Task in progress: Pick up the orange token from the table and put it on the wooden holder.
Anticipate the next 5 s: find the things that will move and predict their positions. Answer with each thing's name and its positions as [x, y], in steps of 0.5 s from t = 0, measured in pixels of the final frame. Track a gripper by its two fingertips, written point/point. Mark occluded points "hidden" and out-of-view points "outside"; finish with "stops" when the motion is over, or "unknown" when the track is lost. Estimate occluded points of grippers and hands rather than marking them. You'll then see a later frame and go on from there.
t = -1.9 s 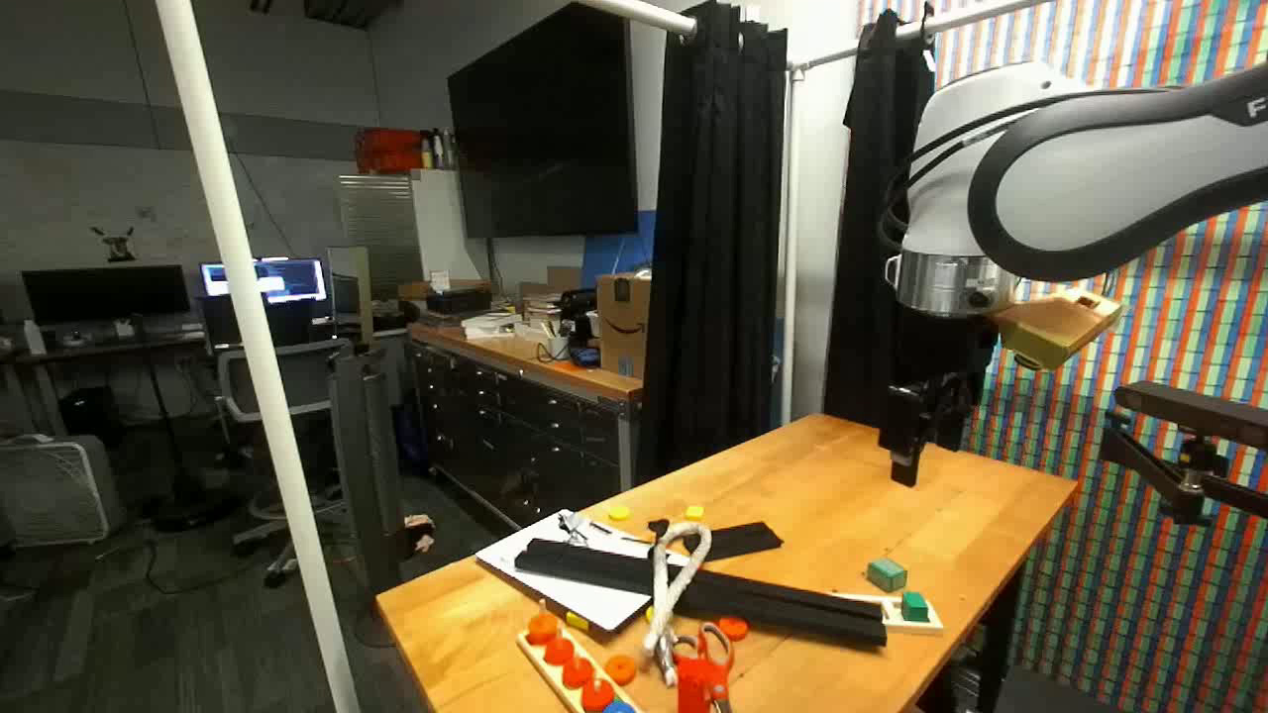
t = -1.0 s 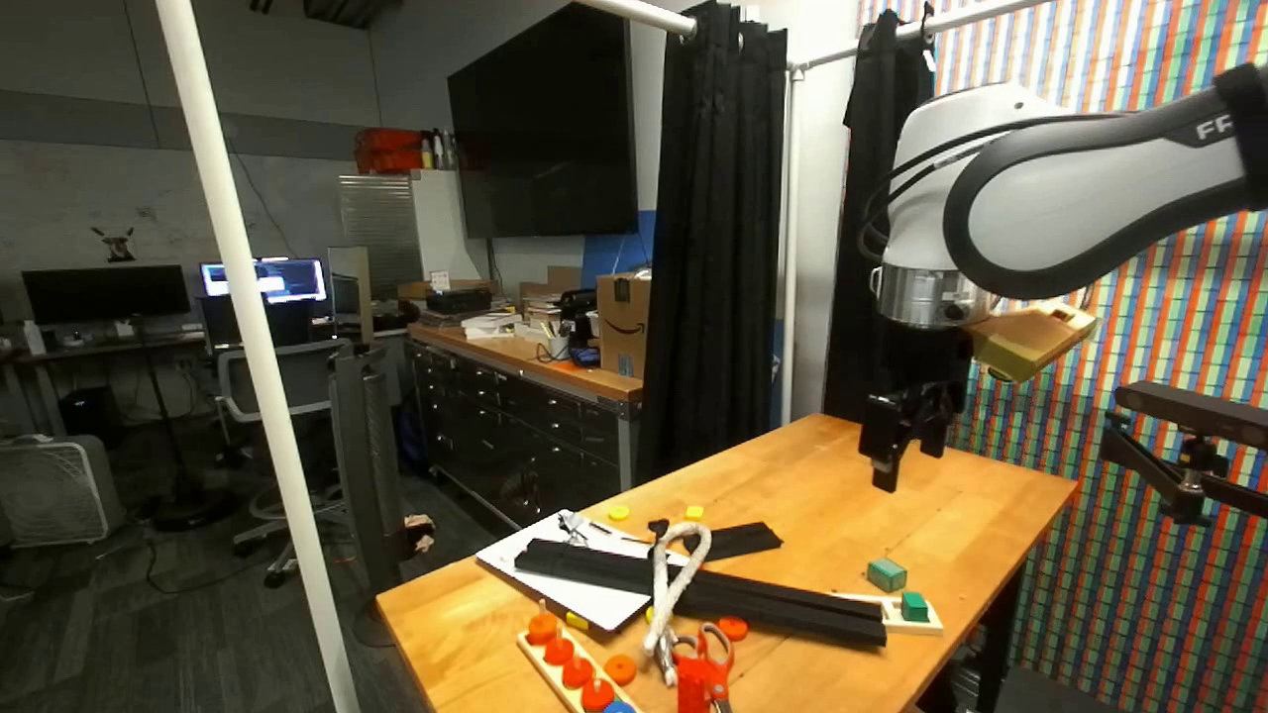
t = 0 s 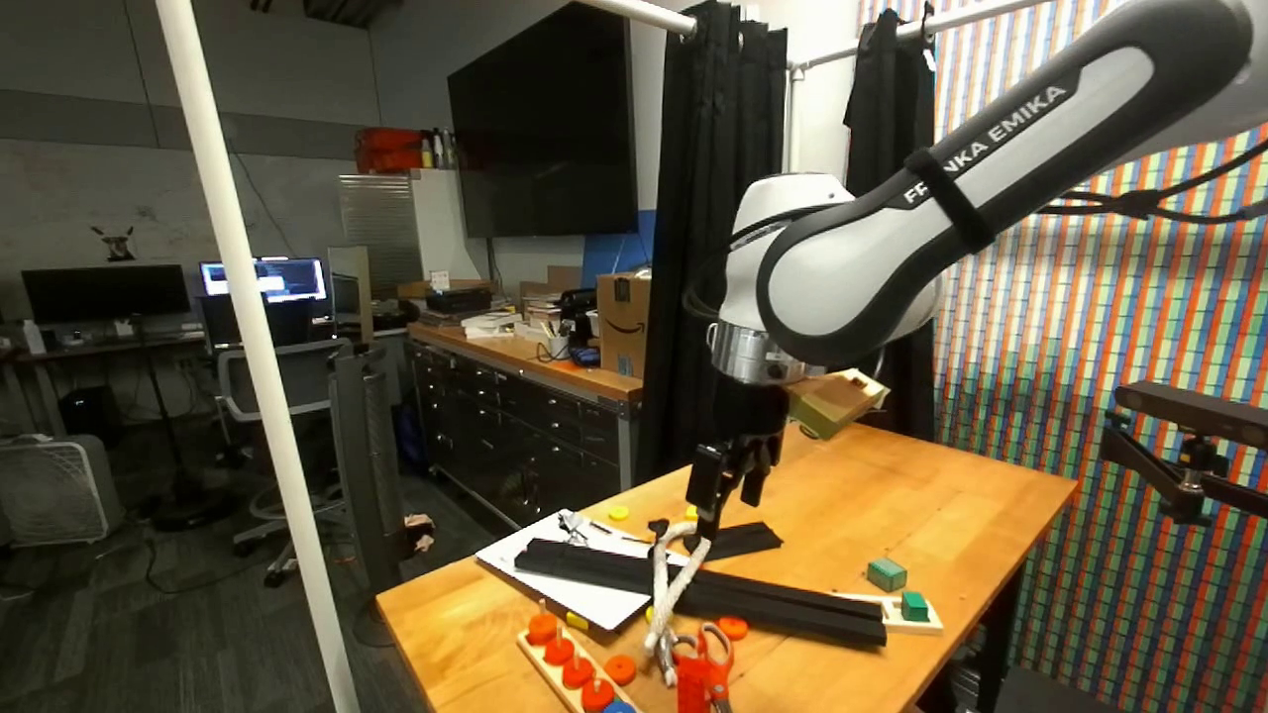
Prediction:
gripper: [750, 501]/[711, 532] [703, 539]/[681, 583] [673, 559]/[679, 606] [651, 573]/[683, 613] [637, 603]/[683, 636] [622, 628]/[672, 659] [616, 636]/[666, 666] [609, 640]/[659, 669] [607, 645]/[658, 673] [595, 644]/[646, 676] [593, 644]/[644, 677]

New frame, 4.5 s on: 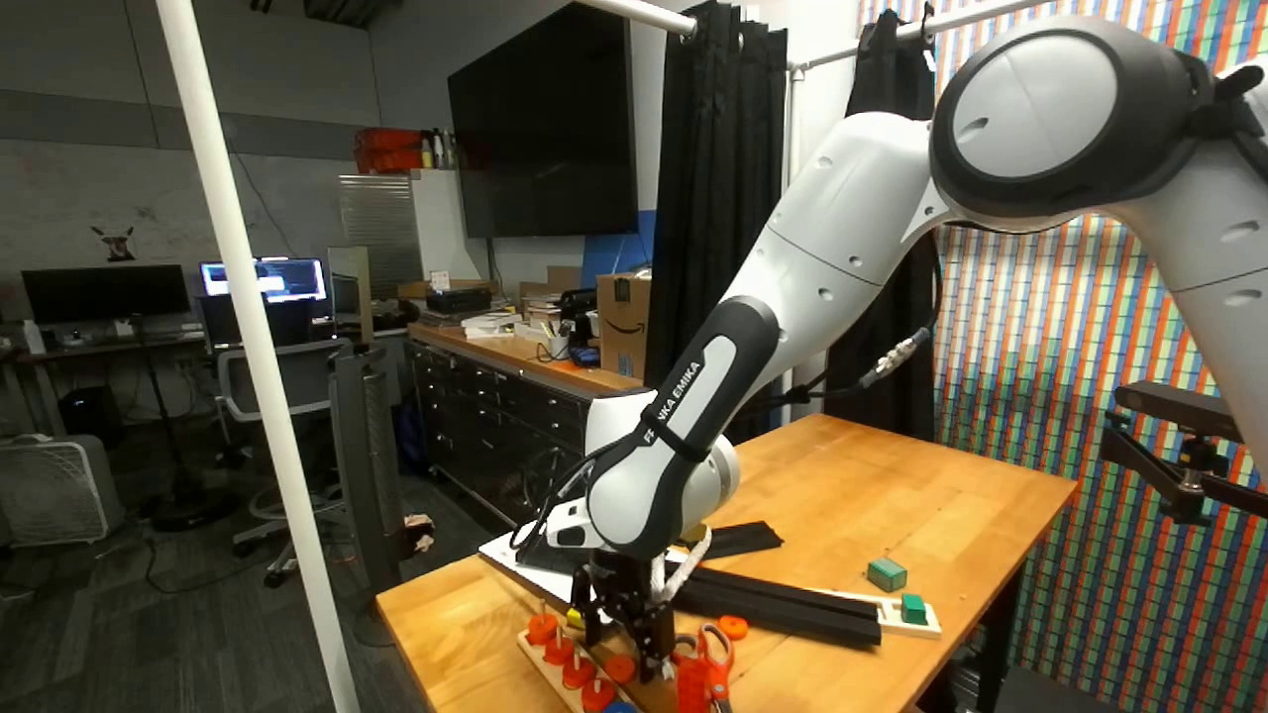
orange token: [620, 669] [620, 669] [620, 669] [618, 669] [609, 666] [602, 661] [598, 654] [591, 636] [584, 640] [578, 645] [572, 650]
gripper: [595, 644]/[646, 676] [593, 644]/[643, 677] [591, 645]/[641, 680] [586, 652]/[635, 688] [586, 655]/[626, 685] [593, 661]/[615, 678] [590, 654]/[609, 673] [584, 626]/[601, 646] [578, 632]/[596, 652] [564, 646]/[581, 667] [564, 646]/[582, 667]

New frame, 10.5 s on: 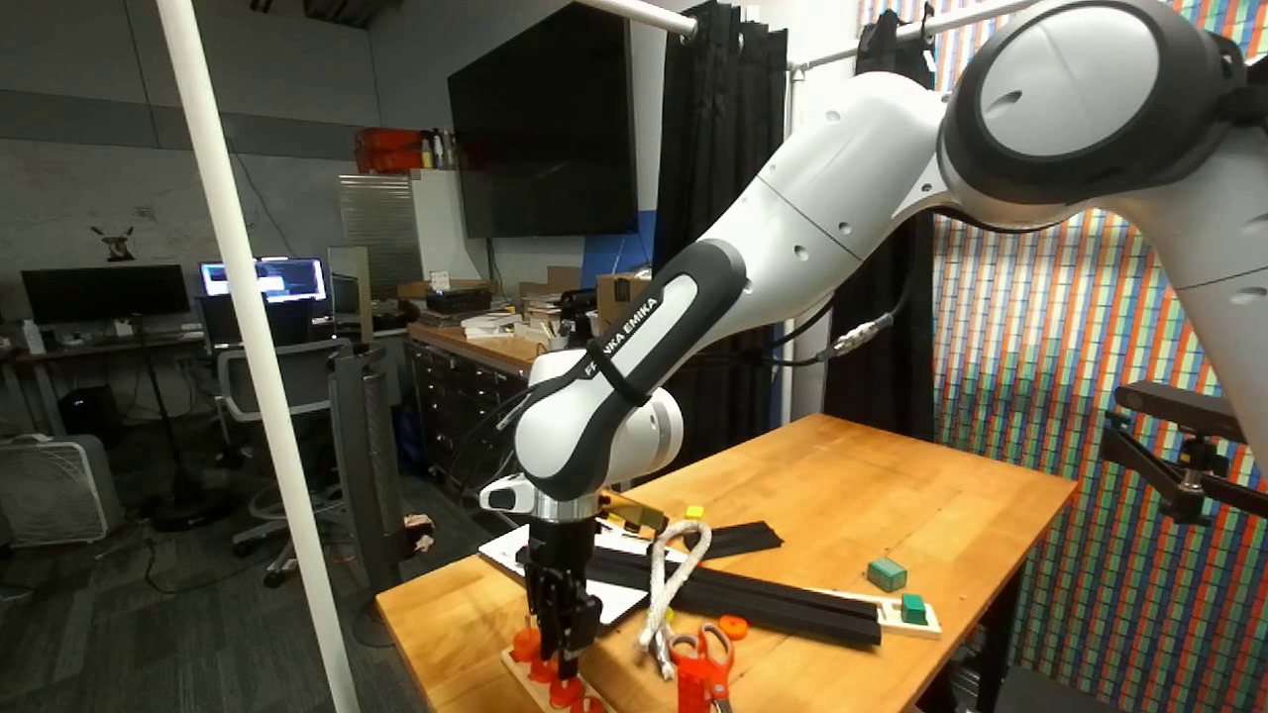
orange token: [557, 662] [555, 664] [553, 667] [549, 672] [547, 674] [549, 676] [549, 680] [547, 684] [544, 688] stops
gripper: [551, 657]/[568, 674] [548, 661]/[566, 678] [547, 663]/[564, 680] [542, 668]/[559, 686] [541, 666]/[557, 686] [544, 668]/[559, 687] [544, 673]/[560, 692] [543, 676]/[558, 695] [541, 681]/[557, 700] [540, 685]/[555, 706] [538, 688]/[552, 710]

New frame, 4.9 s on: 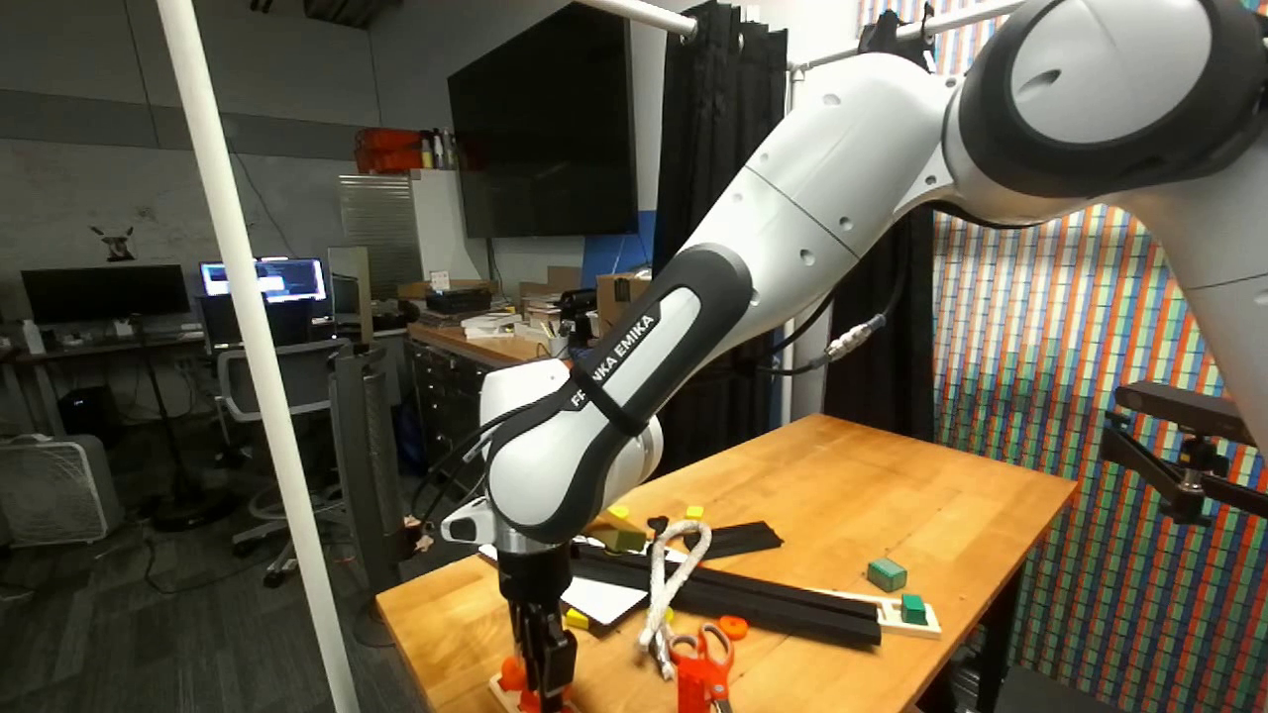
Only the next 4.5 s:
gripper: [538, 686]/[552, 708] [537, 693]/outside [543, 700]/outside [548, 704]/outside outside [554, 693]/outside [563, 595]/[563, 649] [634, 454]/[613, 494] [774, 427]/[737, 460] [871, 440]/[813, 464]

